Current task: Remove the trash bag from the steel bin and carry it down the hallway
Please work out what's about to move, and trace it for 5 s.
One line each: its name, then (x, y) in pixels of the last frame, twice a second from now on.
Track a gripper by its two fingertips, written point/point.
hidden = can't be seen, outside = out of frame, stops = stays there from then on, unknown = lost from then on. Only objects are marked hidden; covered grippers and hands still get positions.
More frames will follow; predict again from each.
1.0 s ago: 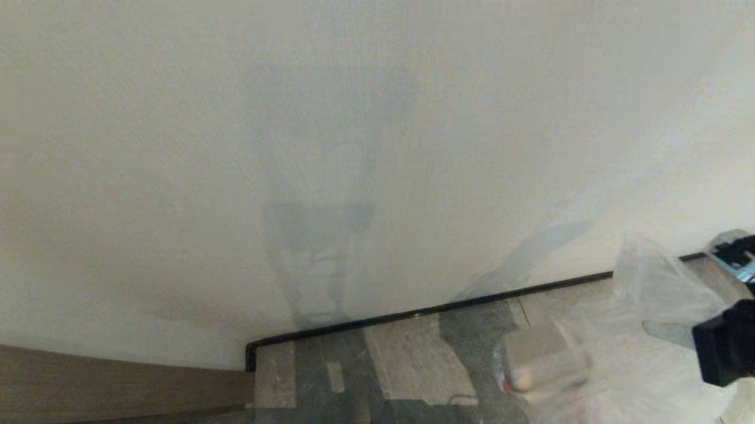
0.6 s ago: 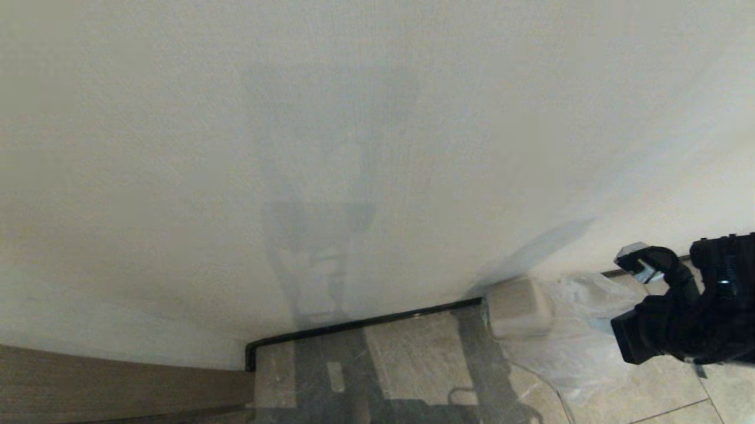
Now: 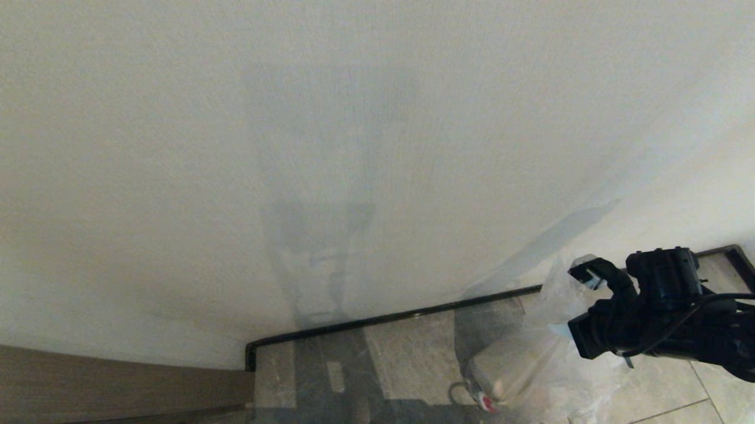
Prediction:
translucent plastic trash bag: (549, 357) (546, 351) (551, 343) (554, 338) (554, 338) (554, 338) (554, 338) (554, 339) (546, 348) (536, 360) (533, 373)
robot's right gripper: (548, 327)/(560, 319) (550, 333)/(581, 317) (579, 325)/(622, 309) (628, 300)/(654, 294) (746, 374)/(748, 374) outside outside stops

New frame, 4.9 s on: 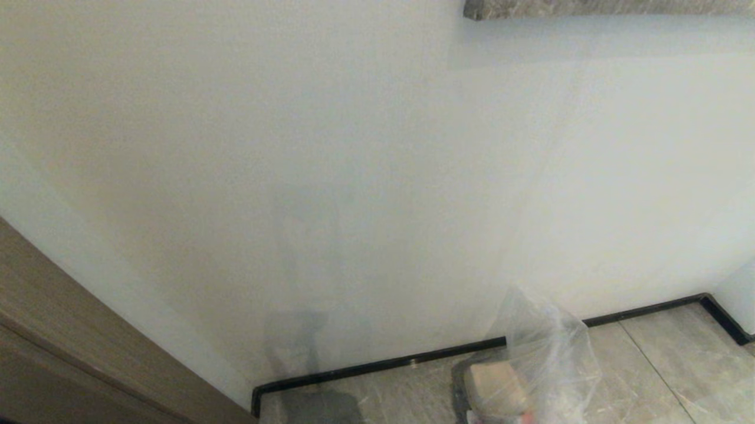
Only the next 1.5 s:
translucent plastic trash bag: (533, 371) (531, 383) (530, 395) (528, 399)

